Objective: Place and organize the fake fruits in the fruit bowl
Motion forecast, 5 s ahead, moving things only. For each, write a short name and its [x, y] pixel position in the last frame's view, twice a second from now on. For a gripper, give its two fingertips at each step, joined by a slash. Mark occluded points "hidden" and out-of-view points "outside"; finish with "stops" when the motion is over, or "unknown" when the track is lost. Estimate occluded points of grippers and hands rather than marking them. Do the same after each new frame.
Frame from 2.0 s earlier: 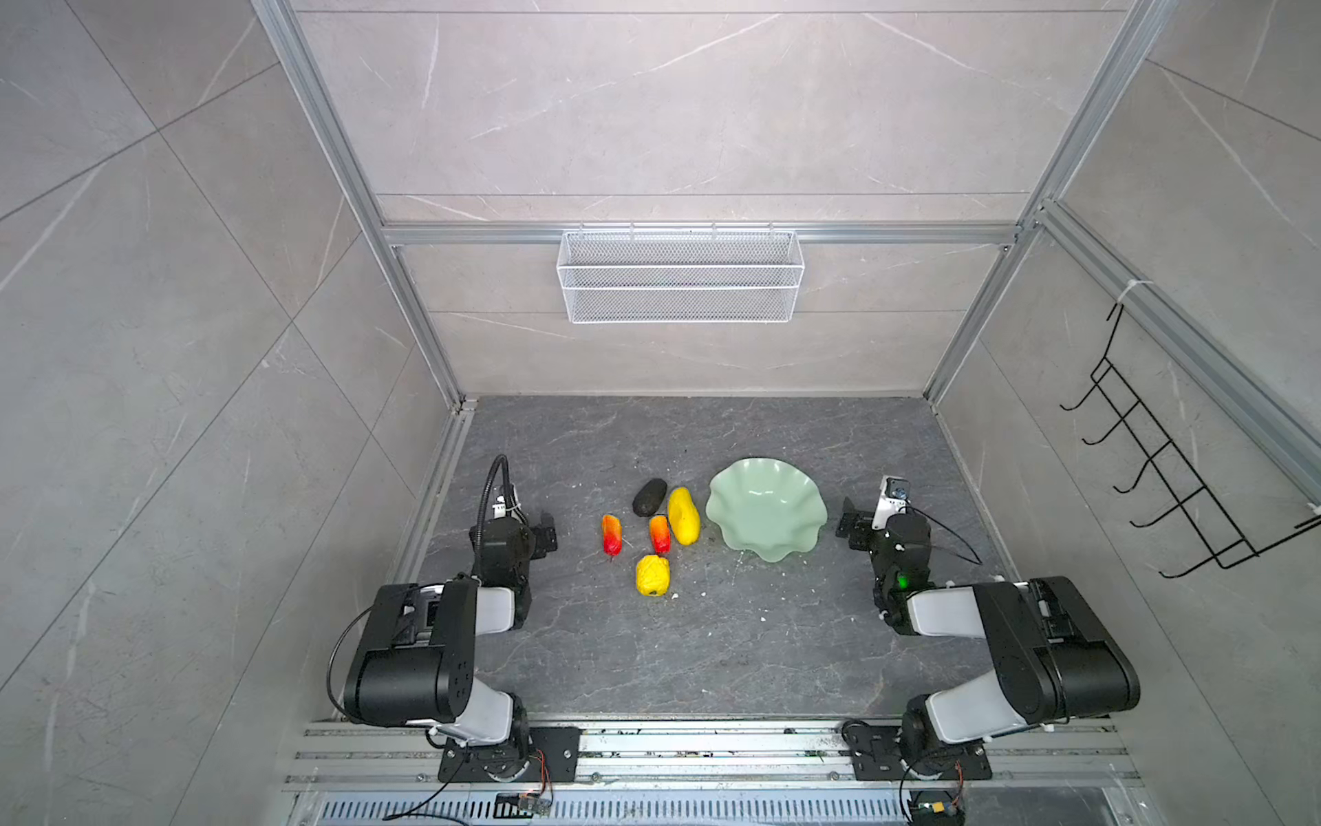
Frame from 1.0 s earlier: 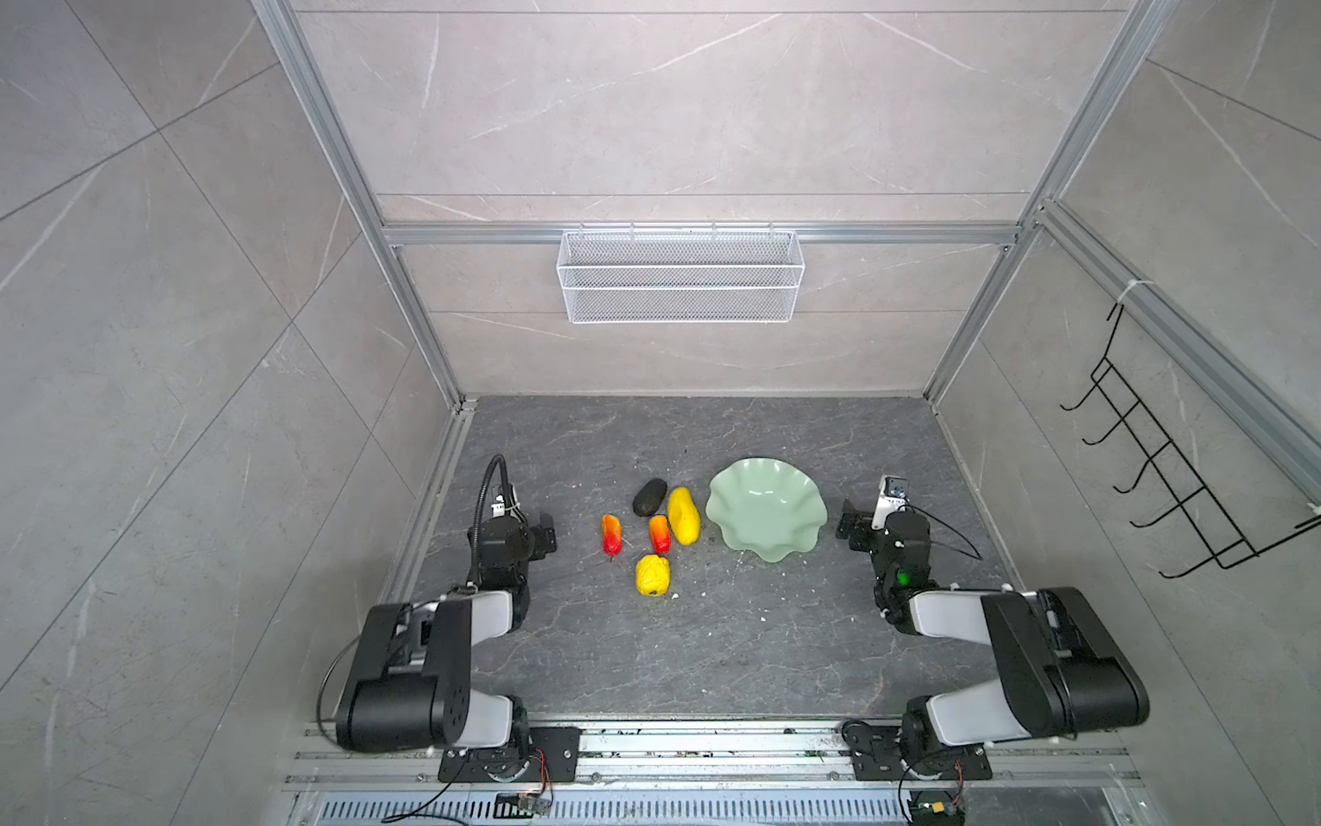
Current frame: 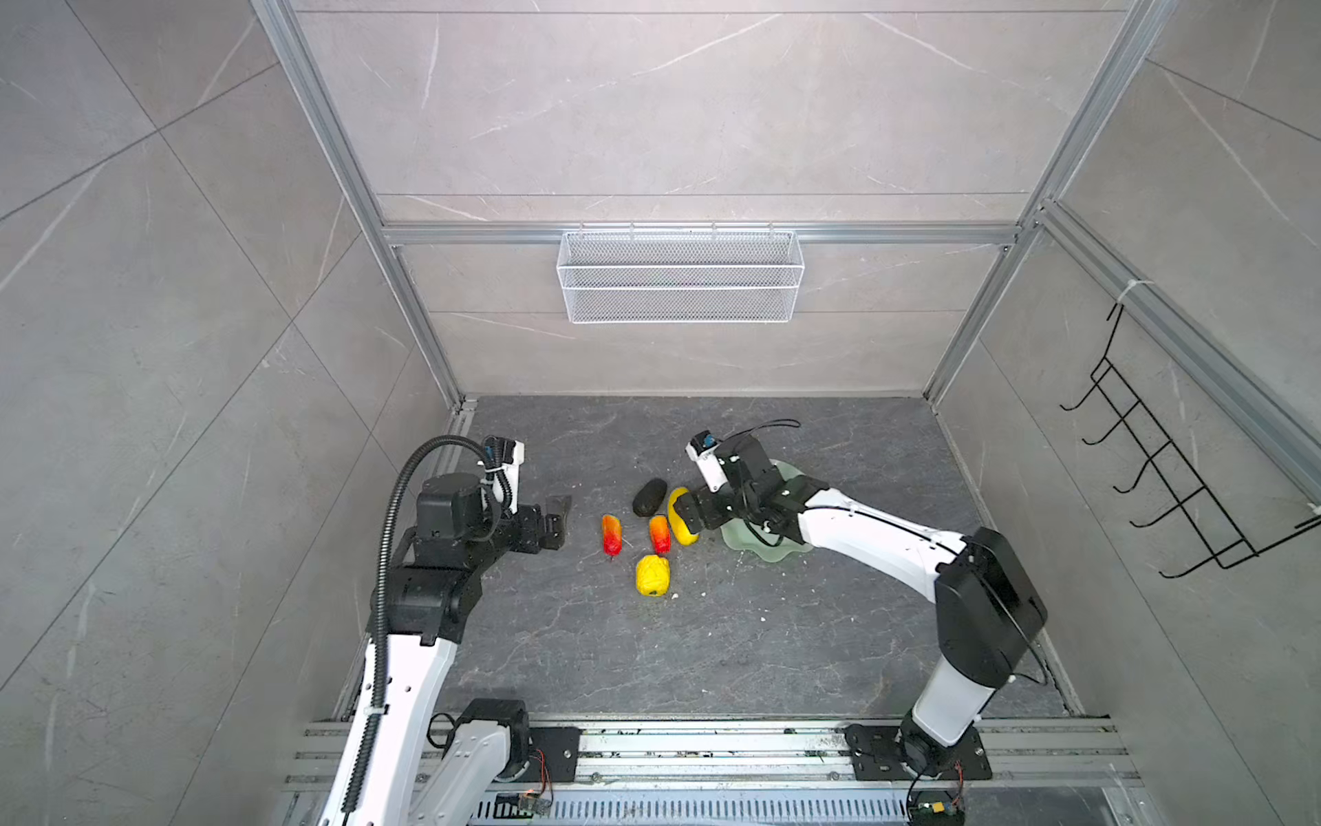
long yellow mango: [683, 516] [683, 516] [683, 516] [683, 516] [681, 508] [758, 479] [778, 503] [780, 512] stops
right gripper: [671, 500]/[694, 487] [663, 512]/[694, 502] [662, 509]/[694, 500] [667, 512]/[694, 504] [665, 504]/[692, 496] [743, 473]/[770, 467] [764, 499]/[791, 491] [758, 506]/[791, 498] [682, 473]/[711, 465] [631, 487]/[663, 484] [631, 494]/[665, 496]

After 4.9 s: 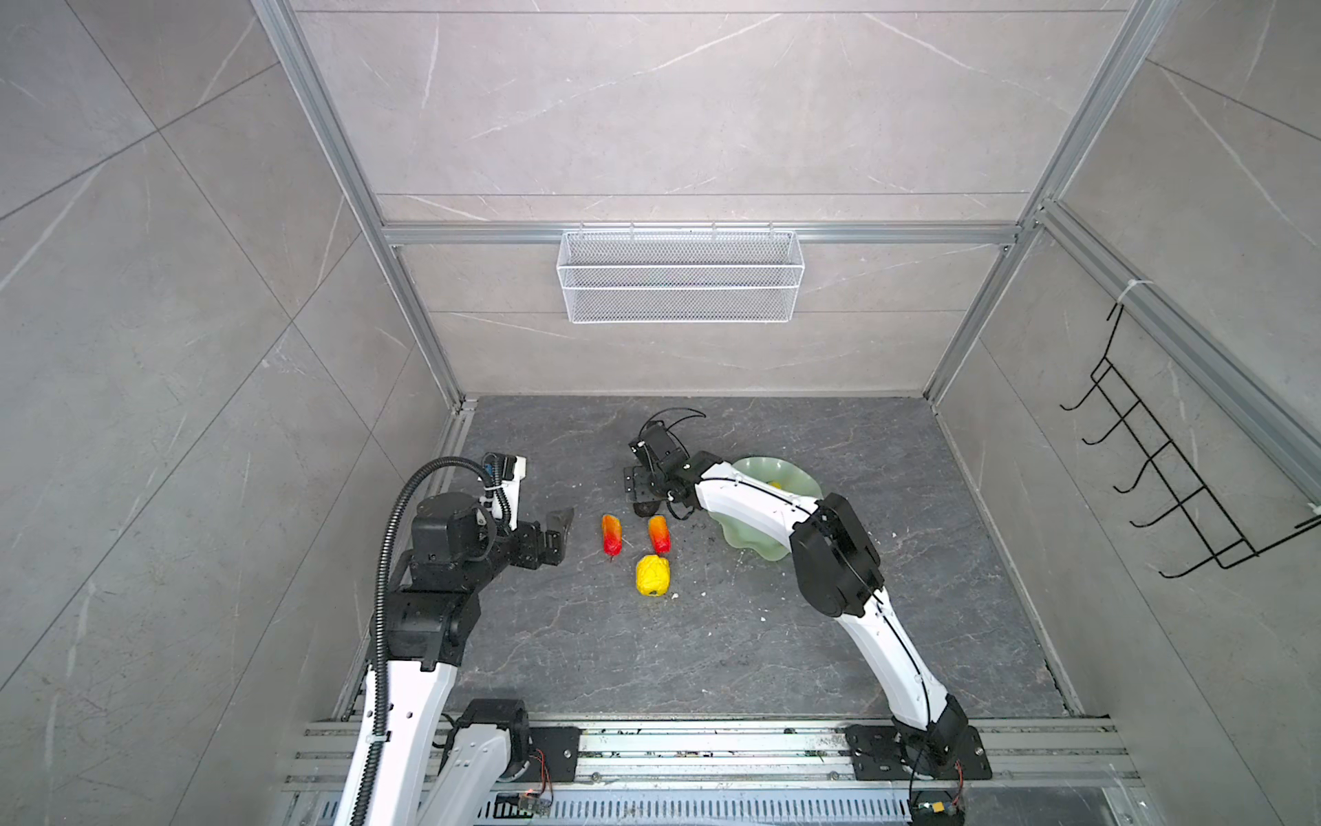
dark avocado: [648, 498] [652, 496] [683, 475] [747, 501] [758, 516] [759, 520] [760, 520] [760, 520] [760, 520] hidden [760, 520]
round yellow fruit: [652, 576] [652, 576] [652, 576] [652, 576] [652, 576] [652, 576] [652, 576] [652, 576] [652, 576] [661, 548] [714, 516]
right gripper: [630, 494]/[665, 496] [636, 494]/[666, 496] [669, 469]/[696, 471] [733, 495]/[759, 495] [743, 511]/[770, 510] [730, 494]/[760, 489] [657, 537]/[685, 526] [634, 564]/[665, 553] [634, 572]/[665, 562] [644, 543]/[673, 533] [699, 510]/[727, 501]

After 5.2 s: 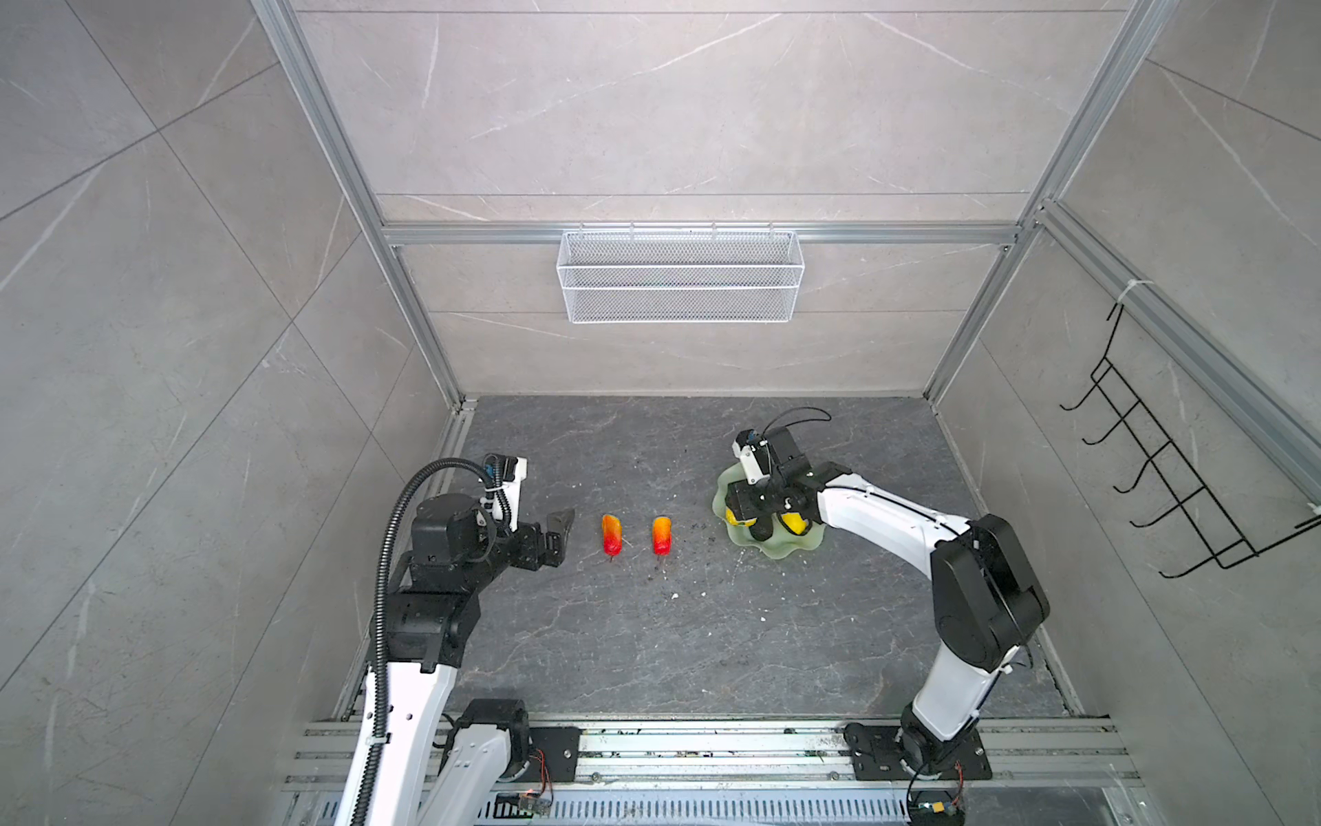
red-orange fruit: [660, 535] [660, 535] [660, 535] [660, 535] [662, 534] [669, 533] [749, 441] [812, 476] [807, 492] stops
right gripper: [727, 500]/[753, 491] [724, 500]/[757, 491] [696, 494]/[725, 482] [648, 527]/[677, 518] [648, 531]/[675, 522] [657, 530]/[675, 522] [737, 440]/[757, 432] [800, 472]/[821, 465] [793, 486]/[815, 479] [753, 480]/[783, 474] [622, 513]/[649, 502]

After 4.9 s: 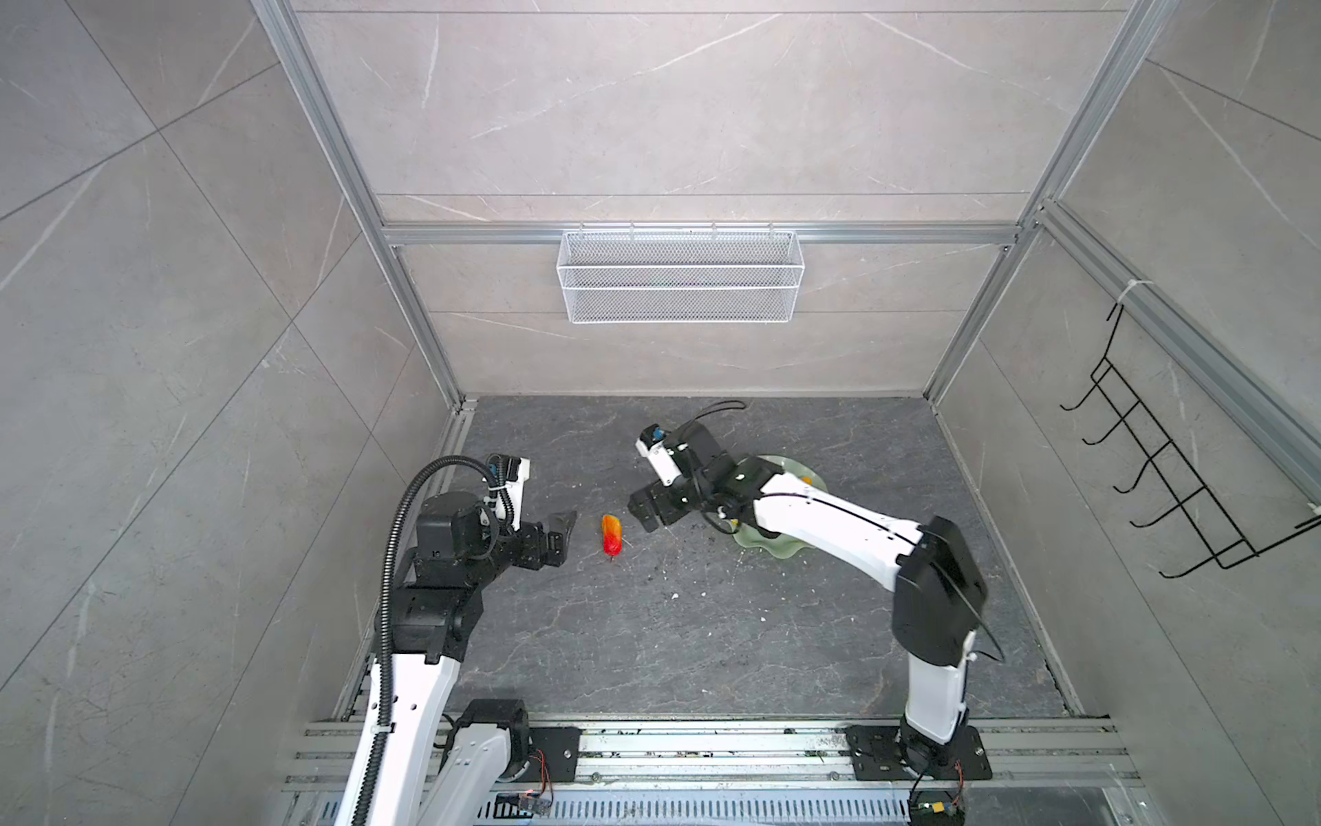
red-orange fruit: [611, 535] [613, 534] [625, 530] [738, 444] [781, 442] [777, 464] [773, 470] [764, 475] stops
left gripper: [578, 512]/[551, 512] [578, 512]/[551, 512] [578, 512]/[551, 512] [578, 512]/[551, 512] [576, 514]/[551, 514] [576, 514]/[551, 514] [576, 514]/[551, 514] [574, 510]/[549, 509] [571, 503]/[544, 501] [549, 521]/[520, 523] [556, 522]/[527, 523]
right gripper: [630, 508]/[656, 496] [599, 530]/[626, 522] [614, 529]/[632, 517] [730, 448]/[748, 432] [777, 449]/[784, 431] [777, 472]/[781, 455] [773, 478]/[778, 460] [782, 476]/[795, 457] [818, 453]/[845, 446] [850, 505]/[877, 511] [841, 517]/[869, 521]

